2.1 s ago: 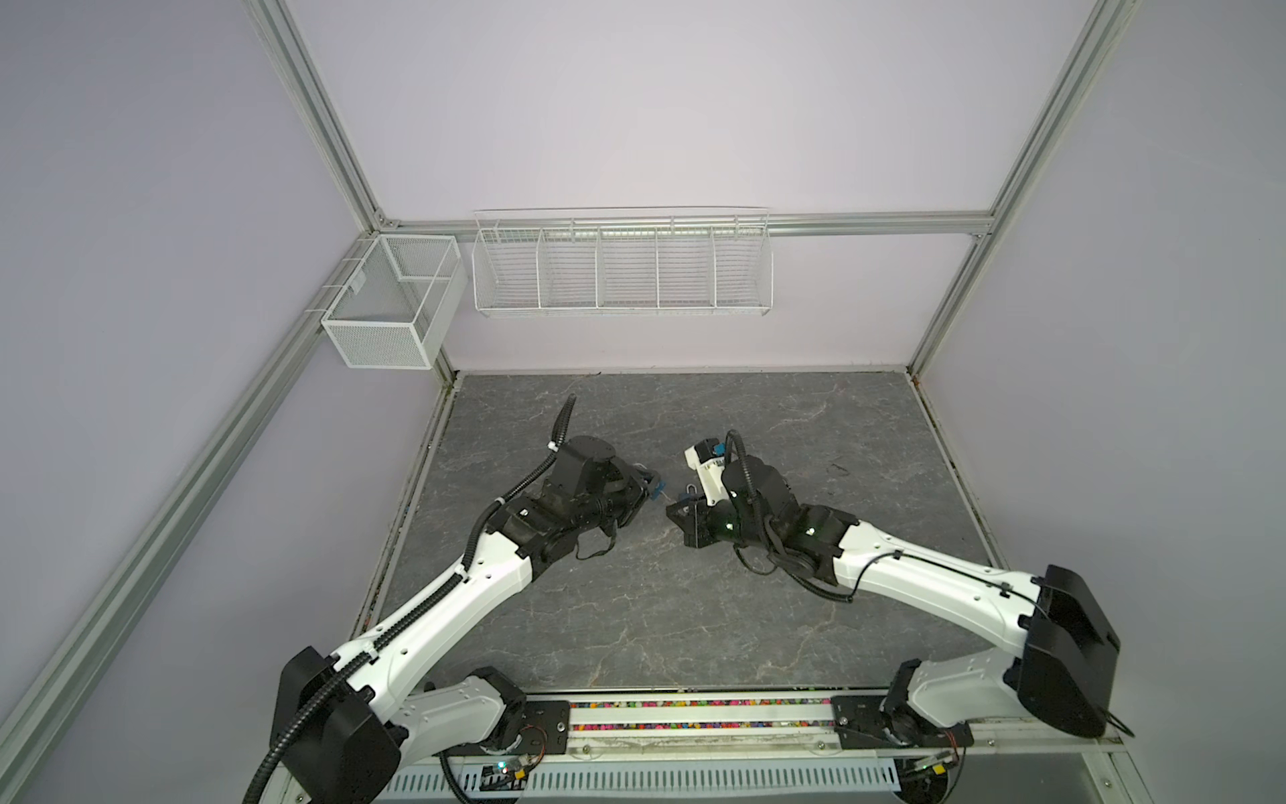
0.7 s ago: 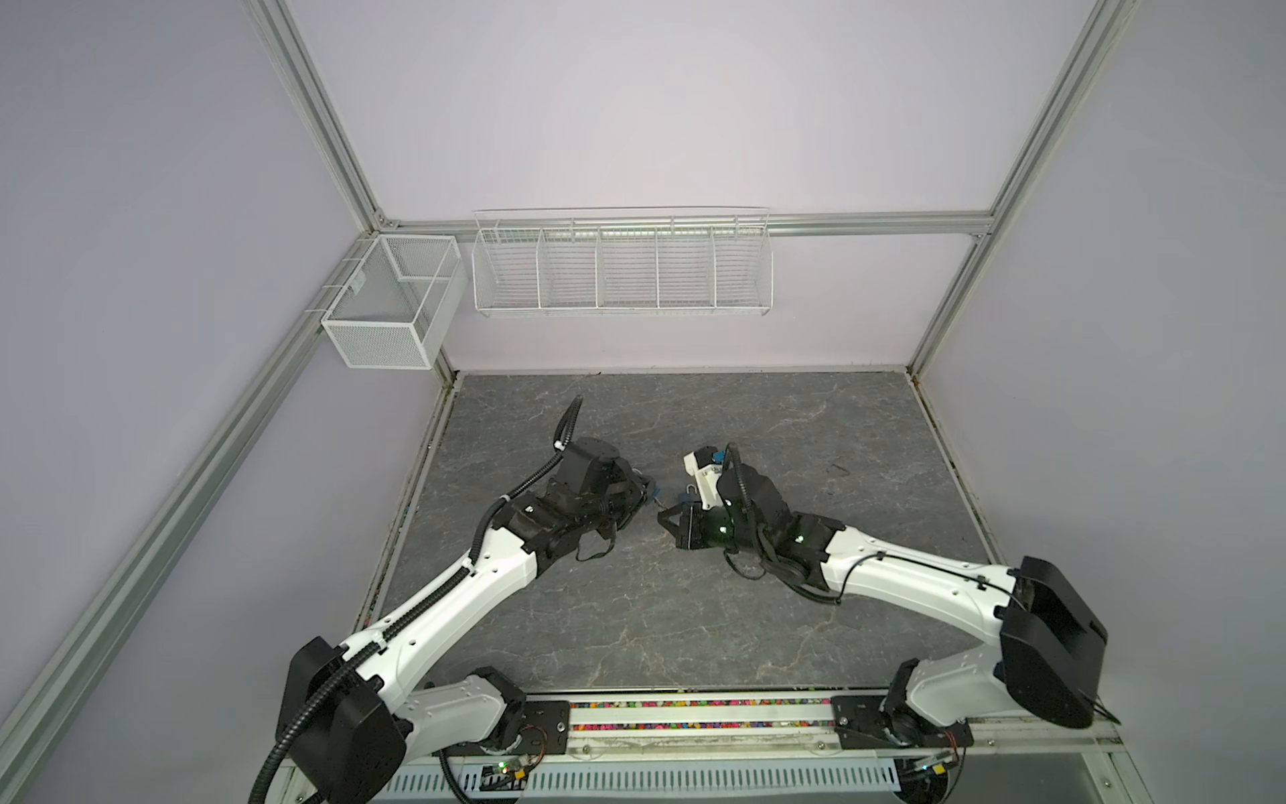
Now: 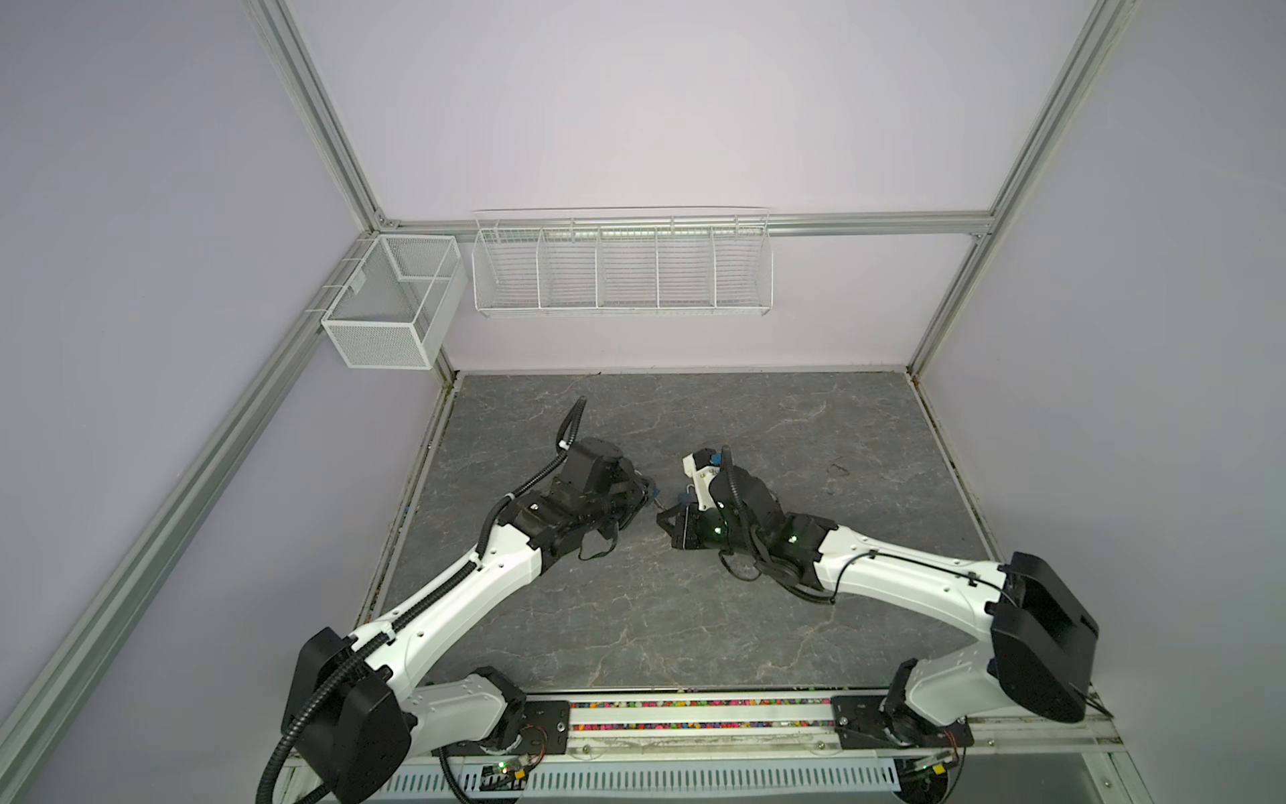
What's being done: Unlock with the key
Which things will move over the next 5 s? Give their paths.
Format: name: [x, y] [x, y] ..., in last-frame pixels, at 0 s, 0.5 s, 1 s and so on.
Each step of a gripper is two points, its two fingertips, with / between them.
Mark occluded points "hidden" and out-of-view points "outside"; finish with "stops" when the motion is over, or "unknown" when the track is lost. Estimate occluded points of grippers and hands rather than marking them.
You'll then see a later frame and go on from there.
small blue padlock: [649, 490] [652, 492] [653, 492] [653, 490] [654, 483] [655, 478] [653, 478] [650, 478] [638, 496] [621, 525] [615, 555]
small silver key: [655, 509] [660, 507] [662, 506] [662, 503] [665, 497] [667, 493] [665, 492] [661, 492] [655, 504] [649, 523] [657, 537]
left gripper: [651, 482]/[643, 496] [654, 484]/[645, 498] [655, 484]/[647, 498] [655, 482]/[647, 496] [656, 476]/[648, 490] [657, 471]/[649, 485] [655, 470]/[647, 484] [652, 470]/[644, 484] [640, 488]/[632, 502] [623, 519]/[615, 531] [623, 551]/[607, 559]
right gripper: [655, 517]/[659, 513] [660, 515]/[664, 511] [663, 514]/[667, 510] [664, 511]/[668, 507] [666, 506]/[670, 501] [667, 500]/[671, 496] [665, 499]/[669, 495] [661, 500]/[665, 496] [656, 512]/[660, 508] [651, 531]/[655, 527] [659, 545]/[663, 541]

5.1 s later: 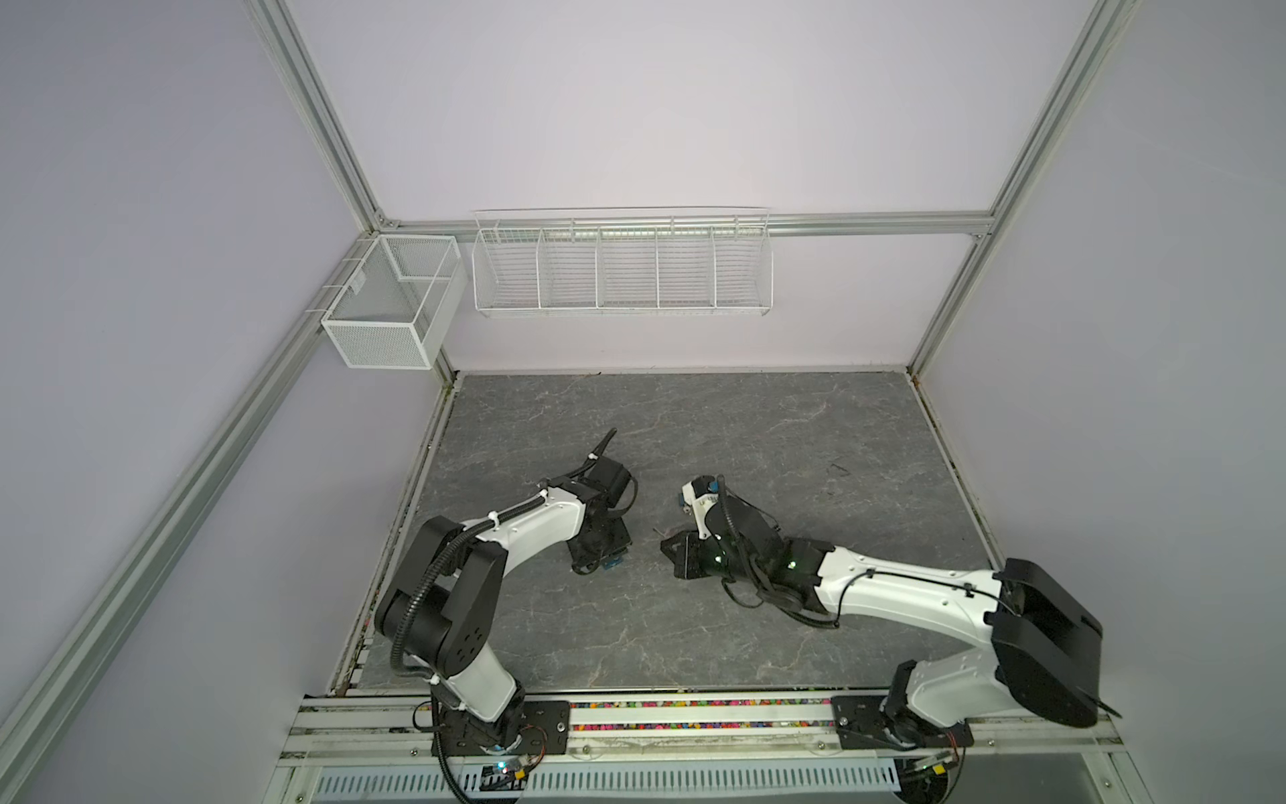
small silver key: [657, 537] [659, 531] [663, 535] [657, 537] [650, 528] [642, 507] stops
left gripper: [623, 553]/[607, 561] [630, 553]/[602, 563] [635, 551]/[607, 561] [638, 509]/[623, 520] [637, 484]/[629, 497] stops
right gripper: [659, 545]/[663, 541] [661, 541]/[665, 537] [665, 545]/[669, 541] [657, 545]/[661, 541] [649, 535]/[653, 531] [640, 516]/[644, 512] [638, 512]/[642, 506] stops

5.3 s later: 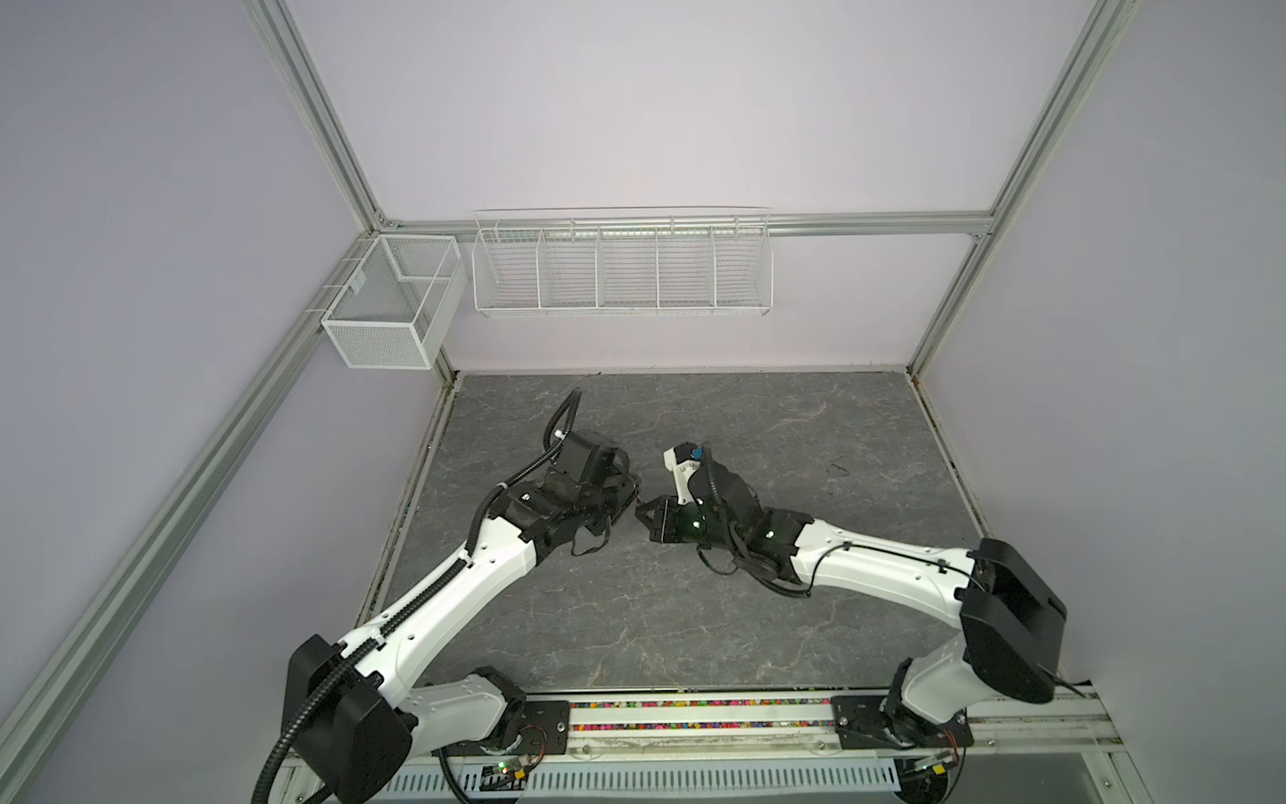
small silver key: [637, 498] [639, 503] [637, 505] [634, 500] [636, 495] [641, 490] [637, 490] [642, 492] [647, 495] [663, 476] [653, 472]
right gripper: [635, 509]/[639, 503] [637, 511]/[641, 505] [637, 513]/[641, 507] [633, 506]/[637, 502] [636, 501]/[640, 497] [641, 496]/[645, 492] [639, 496]/[643, 492] [642, 498]/[646, 492] [647, 502]/[652, 496] [663, 480]/[669, 476] [653, 478]/[659, 474]

